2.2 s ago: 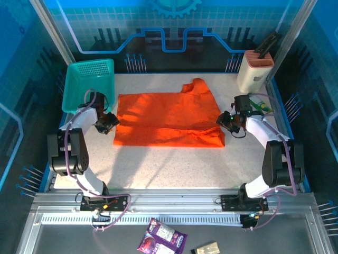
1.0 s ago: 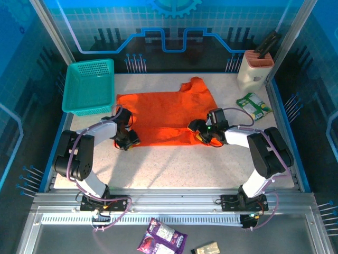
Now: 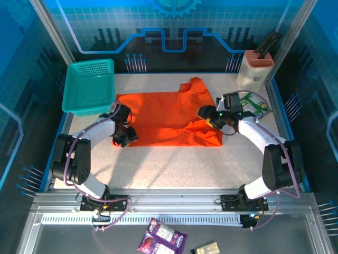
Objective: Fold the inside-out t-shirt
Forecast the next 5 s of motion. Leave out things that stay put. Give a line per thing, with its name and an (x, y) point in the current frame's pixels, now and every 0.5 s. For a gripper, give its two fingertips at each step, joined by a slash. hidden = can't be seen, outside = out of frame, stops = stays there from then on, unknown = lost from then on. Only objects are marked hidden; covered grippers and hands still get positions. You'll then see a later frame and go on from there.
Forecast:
robot's left gripper: (129, 144)/(135, 141) (126, 148)/(131, 146) (129, 142)/(135, 139) (129, 142)/(134, 139) (129, 142)/(135, 139) (129, 146)/(134, 143) (133, 145)/(137, 143) (133, 131)/(138, 128) (134, 119)/(138, 117) (128, 135)/(131, 133) (130, 144)/(133, 142)
robot's right gripper: (198, 115)/(206, 121) (209, 132)/(219, 140) (192, 121)/(203, 126) (178, 115)/(188, 120) (185, 111)/(195, 117) (203, 132)/(213, 138) (193, 110)/(204, 111) (207, 128)/(220, 128) (197, 139)/(209, 140) (193, 132)/(204, 136) (198, 123)/(207, 128)

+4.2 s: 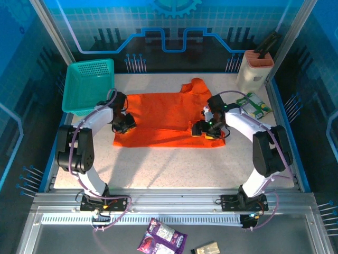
orange t-shirt: (170, 118) (169, 118) (168, 118) (172, 124) (172, 129) (172, 130) (173, 129) (174, 129) (176, 127) stops
robot's left gripper: (130, 130)/(134, 128) (128, 137)/(132, 135) (133, 149)/(136, 147) (133, 150)/(136, 148) (125, 143)/(129, 141) (123, 119)/(127, 117) (123, 109)/(127, 108) (124, 102)/(128, 101) (124, 98)/(129, 97) (128, 99)/(131, 98) (130, 99)/(130, 99)
robot's right gripper: (194, 135)/(205, 137) (196, 131)/(206, 135) (198, 119)/(207, 124) (204, 130)/(213, 135) (208, 135)/(218, 139) (203, 96)/(211, 97) (203, 94)/(208, 94) (207, 95)/(208, 95) (215, 92)/(215, 92) stops

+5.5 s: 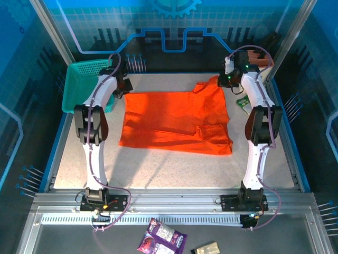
orange t-shirt: (178, 120) (178, 128) (177, 132) (177, 133) (177, 134) (177, 134) (179, 138) (180, 139) (180, 139) (179, 136) (175, 128)
robot's left gripper: (125, 93)/(125, 93) (119, 108)/(120, 108) (119, 118)/(120, 118) (118, 123)/(119, 122) (123, 122)/(128, 120) (138, 130)/(142, 129) (137, 130)/(141, 128) (138, 128)/(141, 126) (136, 126)/(139, 125) (140, 126)/(141, 125) (143, 142)/(145, 141)
robot's right gripper: (218, 84)/(218, 84) (219, 106)/(219, 106) (221, 124)/(221, 124) (223, 130)/(224, 131) (206, 120)/(212, 120) (195, 126)/(201, 125) (203, 143)/(204, 143) (208, 132)/(217, 132) (208, 156)/(217, 156) (198, 141)/(206, 143) (186, 110)/(192, 113)

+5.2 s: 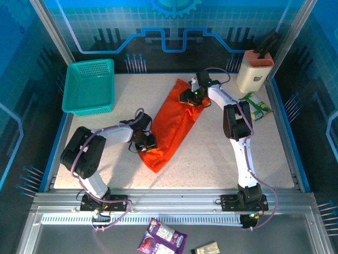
orange t-shirt: (172, 125) (176, 125) (179, 125) stops
robot's left gripper: (153, 150)/(155, 149) (176, 159)/(180, 157) (175, 162)/(176, 162) (170, 155)/(173, 154) (155, 148)/(159, 146) (151, 146)/(154, 144) (148, 144)/(151, 143) (157, 148)/(160, 147) (167, 146)/(170, 145) (172, 161)/(175, 161) (165, 165)/(168, 164)
robot's right gripper: (180, 102)/(186, 104) (175, 91)/(182, 95) (183, 89)/(190, 93) (190, 147)/(197, 148) (189, 163)/(196, 164) (182, 161)/(183, 161) (178, 161)/(178, 161) (188, 166)/(193, 167) (190, 142)/(196, 144) (185, 145)/(192, 147) (188, 149)/(191, 150)

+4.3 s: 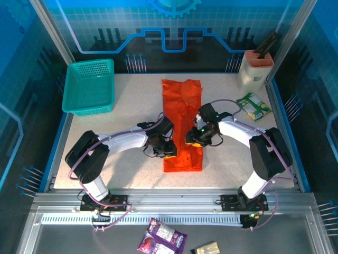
robot's left gripper: (171, 156)/(175, 156) (168, 163)/(171, 162) (165, 165)/(168, 164) (170, 159)/(172, 159) (166, 162)/(168, 161) (163, 161)/(165, 160) (162, 163)/(165, 162) (160, 165)/(162, 165) (159, 169)/(164, 167) (161, 172)/(164, 171) (164, 172)/(164, 172)
robot's right gripper: (187, 143)/(193, 145) (186, 148)/(191, 149) (189, 150)/(192, 150) (180, 146)/(183, 146) (182, 151)/(185, 152) (187, 165)/(191, 166) (186, 173)/(189, 174) (195, 166)/(201, 167) (197, 172)/(202, 173) (196, 171)/(200, 172) (197, 171)/(198, 171)

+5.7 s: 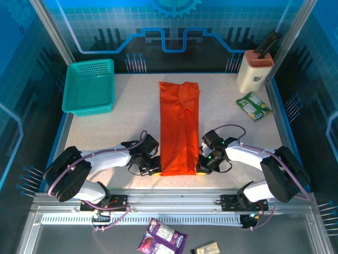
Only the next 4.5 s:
orange t-shirt: (180, 129) (178, 129) (178, 129) (178, 129) (178, 130) (178, 127) (178, 120) (177, 112) (180, 103) (181, 99)
robot's left gripper: (160, 173)/(160, 173) (157, 172)/(157, 172) (156, 172)/(157, 172) (156, 172)/(157, 172) (156, 172)/(156, 172) (156, 171)/(156, 170) (160, 145)/(160, 145) (164, 109)/(164, 109) (171, 82)/(171, 82) (172, 72)/(179, 73)
robot's right gripper: (197, 173)/(198, 173) (195, 172)/(197, 173) (195, 172)/(197, 173) (196, 173)/(197, 173) (195, 174)/(195, 174) (194, 174)/(194, 174) (195, 152)/(195, 152) (194, 119)/(194, 119) (200, 90)/(200, 90) (199, 81)/(200, 82)

